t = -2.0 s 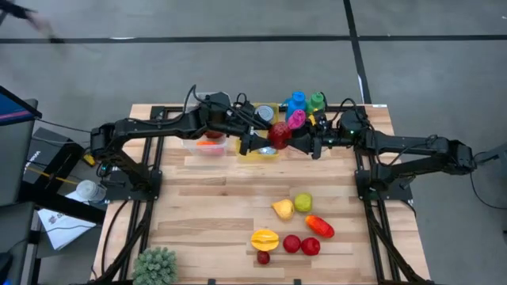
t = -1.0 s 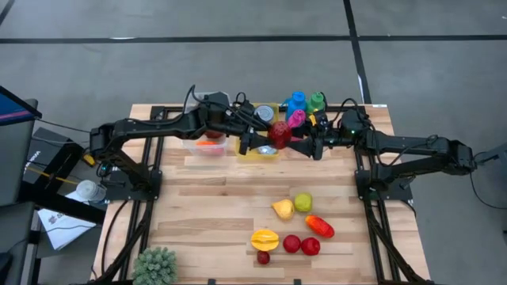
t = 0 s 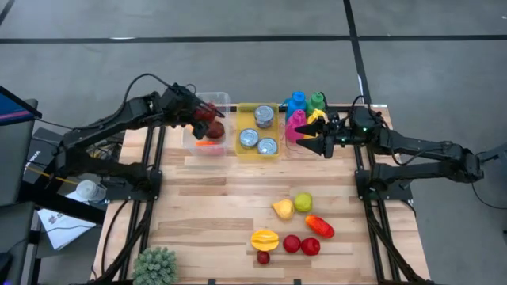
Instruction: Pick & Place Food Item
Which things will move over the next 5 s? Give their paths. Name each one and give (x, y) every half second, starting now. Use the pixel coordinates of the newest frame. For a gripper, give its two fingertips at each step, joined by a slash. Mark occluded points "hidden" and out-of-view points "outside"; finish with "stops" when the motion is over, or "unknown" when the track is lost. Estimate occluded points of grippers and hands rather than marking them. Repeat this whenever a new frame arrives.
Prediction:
dark red apple: (205, 113) (205, 119) (205, 126) (204, 131) (203, 132) stops
green apple: (303, 203) (303, 203) (303, 203) (303, 203) (303, 203) (303, 203) (303, 203) (303, 203) (300, 201) (293, 200) (291, 207)
yellow pear: (284, 209) (284, 209) (284, 209) (284, 209) (284, 209) (284, 209) (284, 209) (284, 209) (282, 210) (276, 212) (273, 215)
robot's left gripper: (199, 111)/(209, 121) (197, 117)/(208, 127) (196, 126)/(206, 135) (197, 126)/(206, 136) (197, 126)/(206, 137) (194, 126)/(205, 140) (211, 110)/(221, 125) (215, 106)/(225, 120) stops
robot's right gripper: (296, 141)/(294, 130) (294, 142)/(293, 132) (294, 142)/(293, 132) (294, 142)/(293, 132) (294, 142)/(293, 131) (294, 142)/(293, 131) (300, 172)/(306, 163) (306, 202)/(306, 183) (304, 213)/(306, 197) (304, 205)/(306, 194) (301, 202)/(303, 187)

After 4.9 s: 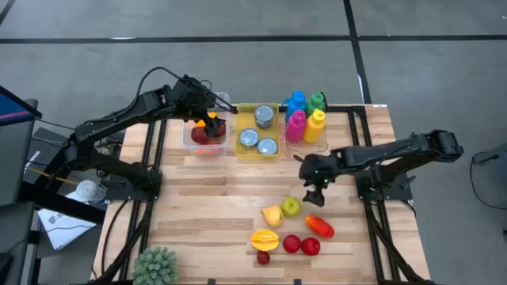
green apple: (291, 207) (291, 207) (291, 207) (290, 206) (286, 189) (280, 162) (278, 145) (278, 133) (277, 130) stops
robot's left gripper: (215, 107)/(225, 121) (215, 108)/(224, 122) (213, 109)/(223, 123) (213, 109)/(222, 124) (214, 109)/(222, 124) (227, 113)/(231, 127) (253, 113)/(252, 121) (270, 123)/(271, 128) (274, 125)/(276, 133) stops
robot's right gripper: (303, 201)/(305, 187) (298, 209)/(297, 191) (292, 213)/(289, 193) (292, 217)/(293, 198) (284, 211)/(287, 197) (269, 178)/(274, 163) (269, 142)/(276, 125) (270, 139)/(276, 121) stops

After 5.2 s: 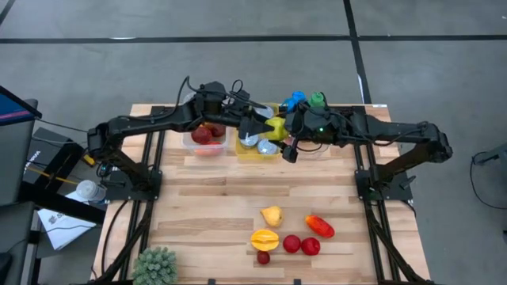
green apple: (276, 129) (235, 106) (220, 110) (206, 114) (200, 117) (200, 118) (200, 118) (200, 118) (200, 119) hidden hidden
red-orange mango: (320, 226) (320, 226) (320, 226) (320, 226) (320, 226) (320, 226) (320, 226) (322, 220) (309, 178) (294, 131) (277, 123)
robot's left gripper: (272, 124)/(273, 129) (235, 102)/(241, 110) (195, 99)/(205, 105) (197, 106)/(208, 112) (199, 98)/(213, 106) (187, 81)/(201, 89) (187, 81)/(200, 89) (190, 82)/(203, 90) (202, 92)/(210, 99) (242, 111)/(244, 123) (271, 127)/(270, 141)
robot's right gripper: (269, 139)/(277, 116) (283, 134)/(292, 112) (283, 134)/(293, 113) (283, 134)/(293, 112) (283, 140)/(293, 119) (308, 208)/(318, 191) (312, 231)/(321, 215) (316, 228)/(320, 218) (302, 187)/(306, 179) (284, 131)/(289, 122) (266, 126)/(272, 116)

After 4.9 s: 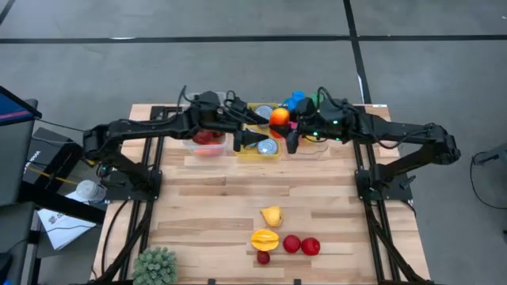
red-orange mango: (279, 123) (268, 126) (268, 125) (257, 115) (211, 94) (218, 105) (217, 110) (217, 114) stops
robot's left gripper: (269, 123)/(268, 137) (273, 127)/(272, 141) (273, 128)/(272, 137) (264, 121)/(264, 130) (205, 101)/(216, 106) (210, 114)/(221, 116) (209, 115)/(222, 116) (207, 109)/(224, 113) (191, 91)/(205, 95) stops
robot's right gripper: (270, 125)/(275, 116) (259, 131)/(263, 121) (258, 133)/(262, 121) (283, 119)/(288, 104) (317, 110)/(321, 95) (308, 116)/(312, 102) (308, 123)/(312, 108) (307, 173)/(312, 159) (310, 241)/(313, 223) (308, 255)/(312, 238) (310, 256)/(314, 242)

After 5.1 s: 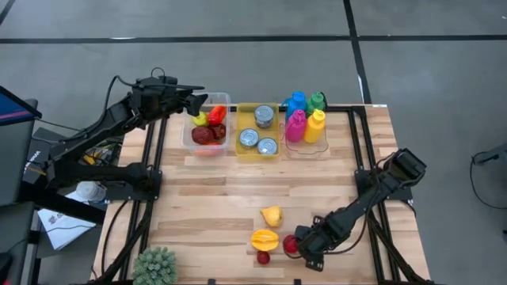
red pomegranate: hidden (318, 216) (335, 174) (322, 143) (261, 127) (223, 126) (217, 131) (219, 136) stops
robot's left gripper: (194, 91)/(207, 95) (202, 94)/(213, 99) (204, 95)/(215, 100) (205, 96)/(215, 101) (205, 93)/(214, 97) (194, 89)/(202, 94) (191, 88)/(198, 93) (191, 88)/(198, 93) (188, 87)/(195, 94) (189, 86)/(197, 93) (187, 83)/(196, 89)
robot's right gripper: (313, 257)/(315, 244) (319, 240)/(320, 227) (336, 175)/(326, 163) (328, 156)/(322, 144) (256, 132)/(259, 121) (215, 131)/(218, 119) (213, 136)/(218, 124) (218, 137)/(224, 120) (285, 158)/(289, 138) (294, 224)/(299, 204) (288, 253)/(290, 233)

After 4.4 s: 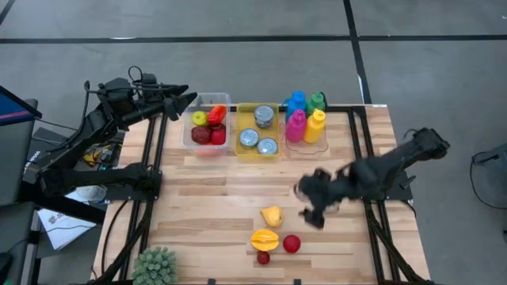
red pomegranate: (292, 244) hidden hidden hidden hidden (306, 195) (328, 147) (283, 139) (238, 131) (217, 129) (212, 131)
robot's right gripper: (299, 211)/(304, 192) (291, 247)/(293, 227) (287, 250)/(291, 231) (289, 252)/(293, 234) (298, 249)/(301, 235) (291, 203)/(292, 192) (348, 152)/(329, 139) (298, 129)/(298, 117) (231, 128)/(236, 119) (205, 130)/(211, 120) (197, 137)/(202, 126)

